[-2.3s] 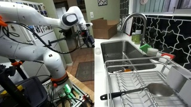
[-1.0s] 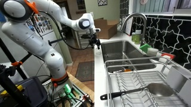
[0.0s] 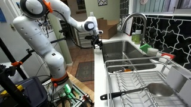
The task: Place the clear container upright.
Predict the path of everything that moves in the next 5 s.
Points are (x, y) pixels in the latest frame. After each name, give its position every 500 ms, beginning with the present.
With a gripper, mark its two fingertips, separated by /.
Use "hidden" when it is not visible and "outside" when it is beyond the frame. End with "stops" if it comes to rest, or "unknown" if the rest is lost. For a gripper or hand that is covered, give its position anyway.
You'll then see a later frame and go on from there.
clear plastic container: (98, 51) (98, 51) (97, 53) (98, 56) (99, 56) (98, 56) (98, 56) (98, 56) (98, 56) (95, 55) (93, 55)
gripper: (101, 50)/(95, 49) (100, 50)/(97, 50) (98, 51)/(95, 51) (99, 53)/(96, 53) (100, 53)/(97, 55) (100, 53)/(97, 55) (100, 53)/(97, 55) (99, 53)/(96, 54) (99, 54)/(96, 54) (98, 54)/(94, 53) (95, 54)/(93, 52)

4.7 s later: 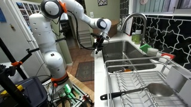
clear plastic container: (94, 54) (93, 55) (93, 55) (94, 55) (96, 54) (98, 54) (98, 54) (97, 55) (98, 55) (99, 56) (100, 56)
gripper: (96, 54)/(93, 52) (95, 55)/(93, 53) (95, 55)/(93, 52) (95, 56)/(94, 53) (97, 55)/(98, 51) (99, 55)/(99, 52) (98, 56)/(98, 53) (97, 56)/(98, 53) (98, 56)/(99, 53) (99, 56)/(100, 53) (100, 56)/(101, 51)

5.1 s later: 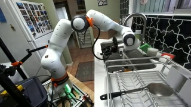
gripper: (100, 55)/(101, 50) (98, 49)/(97, 46) (97, 45)/(95, 43) (102, 41)/(98, 41) (109, 40)/(104, 40) (111, 39)/(105, 39) (109, 36)/(102, 39) (106, 39)/(99, 43) (105, 39)/(98, 44) (104, 41)/(97, 45) (104, 45)/(96, 49)

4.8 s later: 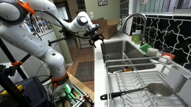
clear plastic container: (100, 56) (100, 56) (100, 56) (100, 56) (100, 56) (97, 56) (95, 55) stops
gripper: (104, 44)/(96, 48) (103, 48)/(95, 52) (103, 50)/(95, 53) (103, 51)/(96, 54) (103, 53)/(97, 56) (101, 55)/(100, 55) (99, 55)/(99, 55) (101, 55)/(97, 56) (104, 52)/(96, 54) (103, 47)/(95, 48) (100, 36)/(94, 37)

